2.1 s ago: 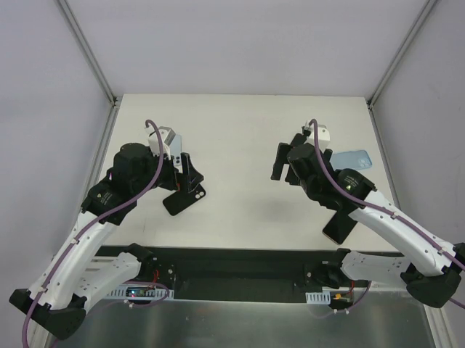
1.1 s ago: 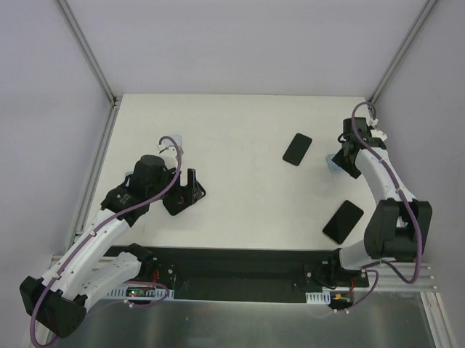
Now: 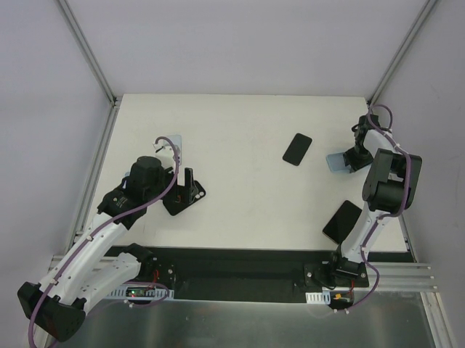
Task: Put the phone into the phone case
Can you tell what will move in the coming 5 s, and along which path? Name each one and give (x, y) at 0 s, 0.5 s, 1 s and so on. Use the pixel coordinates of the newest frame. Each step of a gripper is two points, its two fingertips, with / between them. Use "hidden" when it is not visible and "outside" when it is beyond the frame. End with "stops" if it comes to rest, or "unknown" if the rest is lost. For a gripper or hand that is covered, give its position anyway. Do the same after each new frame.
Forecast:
light blue phone case: (349, 161) (349, 161) (335, 144) (272, 169) (254, 194) (254, 198) stops
robot's left gripper: (172, 184)/(197, 190) (172, 184)/(197, 190) (169, 182)/(194, 188) (167, 182)/(191, 185) (190, 181)/(209, 178) (199, 177)/(219, 173) (166, 167)/(193, 168) (159, 156)/(185, 154) (166, 168)/(191, 166) (175, 169)/(198, 169) (180, 170)/(202, 169)
robot's right gripper: (349, 166)/(352, 172) (351, 171)/(352, 171) (348, 155)/(348, 155) (276, 181)/(276, 181) (265, 195)/(265, 195) (263, 195)/(282, 195) (271, 189)/(296, 191) (286, 182)/(312, 187) (331, 181)/(353, 197) (329, 198)/(350, 213) (341, 207)/(364, 221)

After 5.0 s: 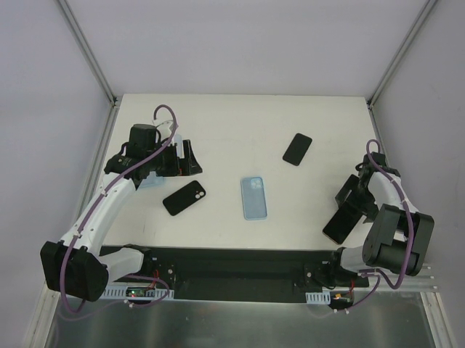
large black phone: (343, 222) (343, 222) (336, 217) (317, 201) (305, 189) (305, 189) (306, 190) (299, 191) (278, 190) (256, 192) (257, 195)
robot's left gripper: (180, 170)/(202, 169) (181, 171)/(203, 170) (185, 173)/(207, 173) (186, 173)/(207, 173) (186, 175)/(207, 175) (184, 176)/(206, 175) (186, 178)/(208, 178) (200, 186)/(219, 184) (193, 179)/(213, 176) (170, 176)/(192, 173) (170, 179)/(192, 176)
robot's right gripper: (341, 207)/(364, 221) (337, 208)/(360, 221) (332, 207)/(352, 218) (306, 187)/(326, 192) (295, 180)/(318, 184) (294, 193)/(318, 195) (295, 193)/(314, 194) (293, 195)/(311, 196) (267, 192)/(286, 192) (246, 198)/(264, 196) (249, 200)/(267, 198)

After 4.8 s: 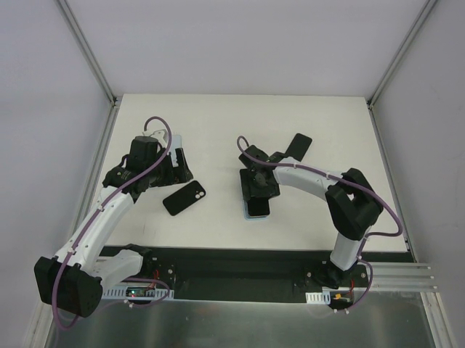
robot's left gripper: (170, 179)/(192, 176) (170, 180)/(192, 177) (170, 180)/(192, 178) (170, 181)/(193, 178) (184, 188)/(199, 185) (203, 188)/(218, 185) (216, 189)/(231, 187) (229, 198)/(240, 197) (233, 195)/(243, 193) (237, 191)/(246, 190) (243, 195)/(248, 194)
robot's right gripper: (249, 200)/(267, 197) (249, 201)/(267, 199) (248, 202)/(268, 199) (246, 200)/(266, 198) (251, 195)/(267, 194) (265, 201)/(272, 201) (264, 207)/(267, 207) (262, 207)/(267, 207) (263, 203)/(277, 204) (260, 202)/(273, 204) (251, 199)/(266, 202)

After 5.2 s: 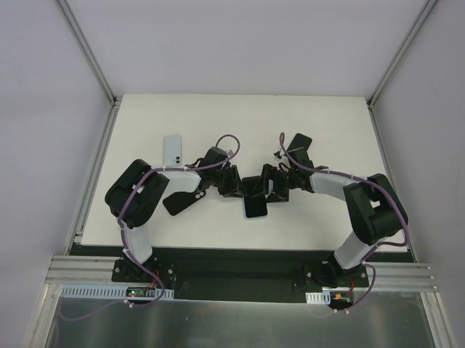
light blue phone case: (254, 198) (253, 199) (251, 199) (251, 198) (251, 198) (251, 199) (251, 197) (248, 188) (247, 185) (247, 180) (246, 178)
large black phone: (254, 196) (253, 198) (251, 198) (251, 197) (251, 198) (251, 198) (251, 196) (248, 188) (247, 185) (247, 180) (246, 178)
robot's left gripper: (244, 196)/(248, 194) (243, 197)/(247, 196) (242, 198)/(246, 196) (242, 198)/(246, 196) (242, 198)/(246, 196) (242, 199)/(246, 197) (234, 194)/(246, 190) (233, 194)/(243, 194) (243, 192)/(245, 192) (243, 189)/(244, 189) (243, 183)/(244, 183)
robot's right gripper: (251, 195)/(264, 201) (251, 193)/(261, 201) (255, 197)/(260, 200) (255, 196)/(259, 199) (257, 198)/(258, 198) (253, 199)/(258, 202) (256, 201)/(258, 202) (255, 190)/(256, 190) (253, 188)/(254, 188) (254, 197)/(256, 197) (253, 199)/(253, 199)

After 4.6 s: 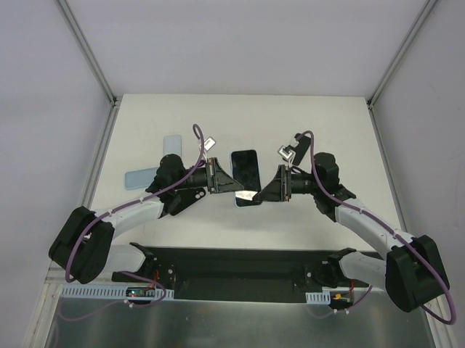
light blue phone case: (246, 178) (246, 177) (245, 182) (244, 190) (243, 196) (243, 197) (243, 199) (244, 200) (246, 198) (250, 188) (254, 183)
large black phone: (246, 178) (246, 177) (245, 182) (244, 190) (243, 196) (243, 197) (243, 199) (244, 200) (246, 198) (250, 188) (254, 182)
robot's left gripper: (243, 185)/(243, 185) (243, 183)/(243, 183) (241, 188)/(241, 188) (238, 199)/(239, 199) (238, 202)/(238, 203) (238, 204)/(238, 204) (238, 205)/(238, 205) (238, 206)/(238, 206) (240, 205)/(241, 205) (246, 194)/(247, 194) (257, 180)/(259, 179)
robot's right gripper: (254, 198)/(255, 198) (253, 199)/(253, 199) (252, 194)/(256, 195) (254, 179)/(260, 179) (253, 179)/(258, 179) (254, 177)/(256, 178) (257, 179)/(257, 179) (256, 180)/(258, 180) (258, 179)/(261, 180) (274, 176)/(295, 183) (280, 182)/(302, 188)

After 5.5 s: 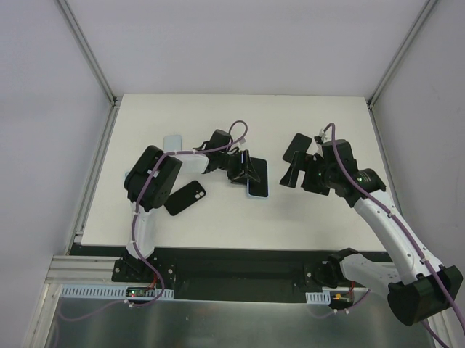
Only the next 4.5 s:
small black phone: (297, 149) (297, 149) (297, 149) (297, 149) (297, 149) (297, 149) (301, 155) (304, 163) (304, 166) (303, 169)
robot's left gripper: (253, 183)/(260, 180) (236, 175)/(254, 169) (201, 180)/(223, 180) (192, 181)/(215, 180) (192, 181)/(215, 180) (190, 181)/(214, 179) (171, 168)/(193, 158) (143, 182)/(157, 166) (142, 184)/(158, 169) (175, 184)/(192, 183)
robot's right gripper: (282, 182)/(304, 187) (283, 184)/(306, 189) (292, 158)/(317, 165) (286, 144)/(308, 150) (287, 149)/(308, 155) (287, 147)/(306, 154) (290, 149)/(306, 154) (296, 163)/(313, 167) (295, 166)/(312, 170) (294, 167)/(311, 172)

